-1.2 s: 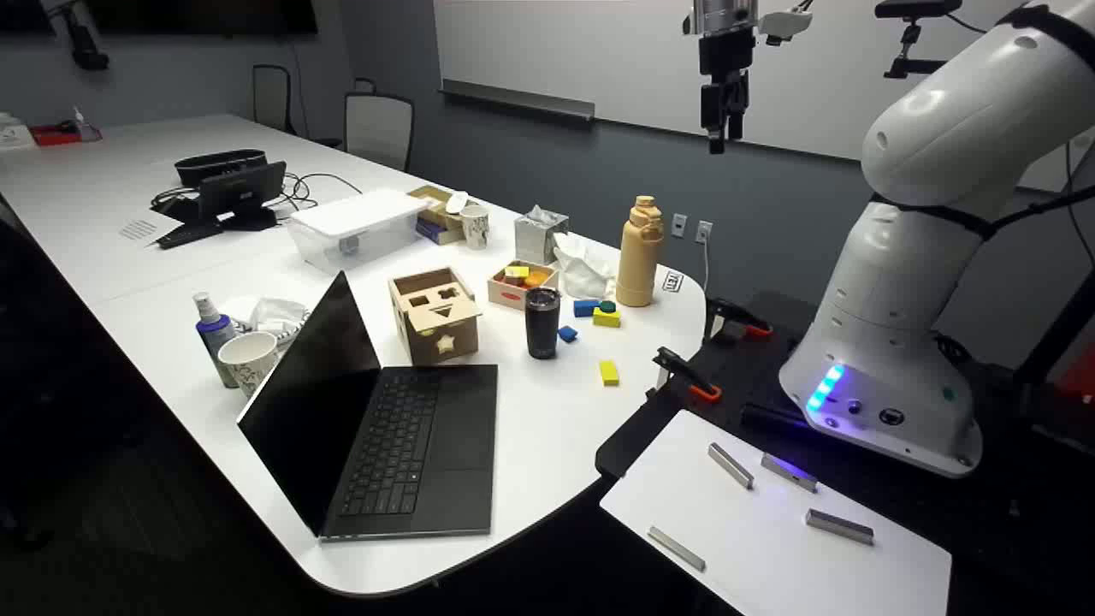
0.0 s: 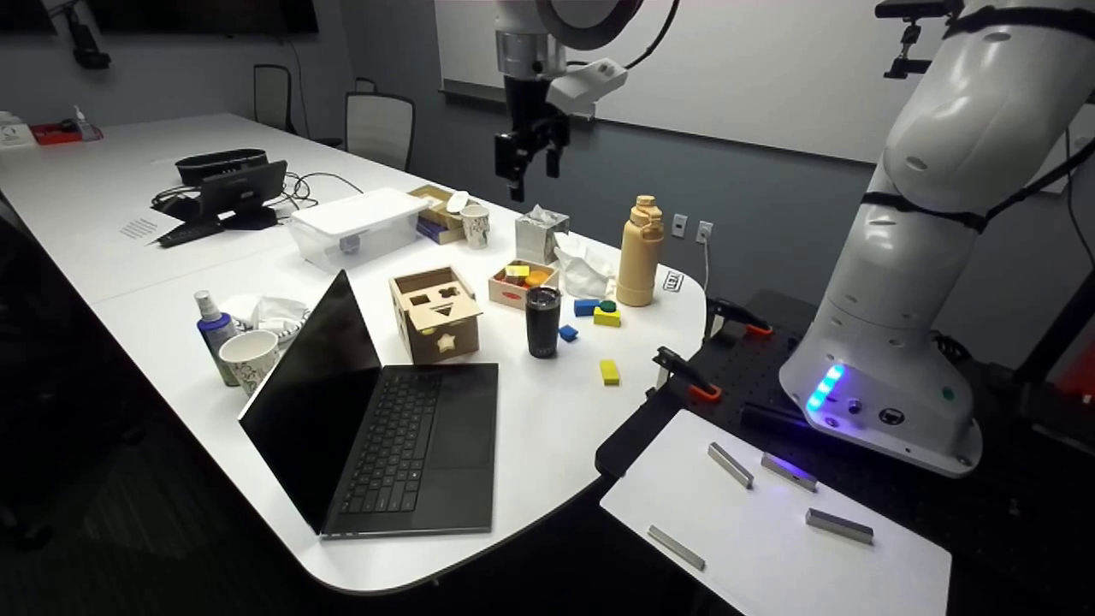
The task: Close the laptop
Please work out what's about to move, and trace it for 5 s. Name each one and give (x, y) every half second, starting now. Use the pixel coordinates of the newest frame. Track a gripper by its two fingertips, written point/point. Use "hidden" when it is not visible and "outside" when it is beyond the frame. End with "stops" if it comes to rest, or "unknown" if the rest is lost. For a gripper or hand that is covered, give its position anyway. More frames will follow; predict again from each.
silver Dell laptop: (376, 428) (377, 427) (378, 426) (379, 426) (382, 426) (391, 425) (402, 429) (415, 435) (421, 439) stops
gripper: (553, 176)/(521, 198) (413, 230)/(368, 247) (317, 289)/(265, 309) (309, 326)/(259, 351) (323, 325)/(278, 356) (344, 313)/(309, 353) (380, 295)/(355, 340) (439, 291)/(425, 337) (470, 319)/(455, 361) (490, 338)/(475, 381) (527, 368)/(512, 410)

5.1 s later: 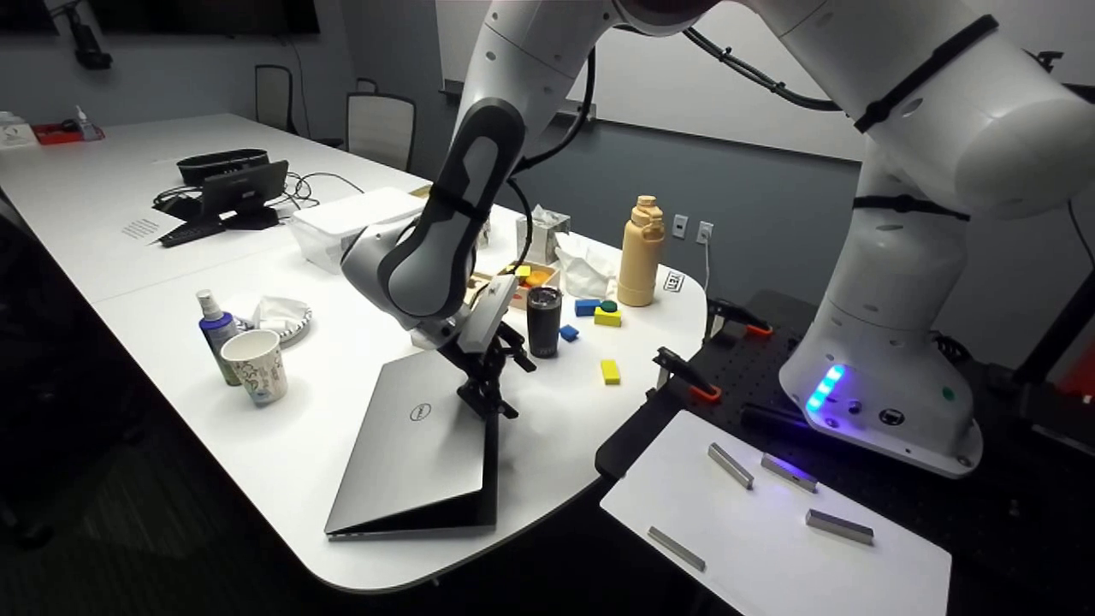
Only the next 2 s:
gripper: (530, 371)/(514, 414) (536, 382)/(517, 424) (537, 393)/(518, 435) (524, 385)/(502, 426) (464, 301)/(428, 330)

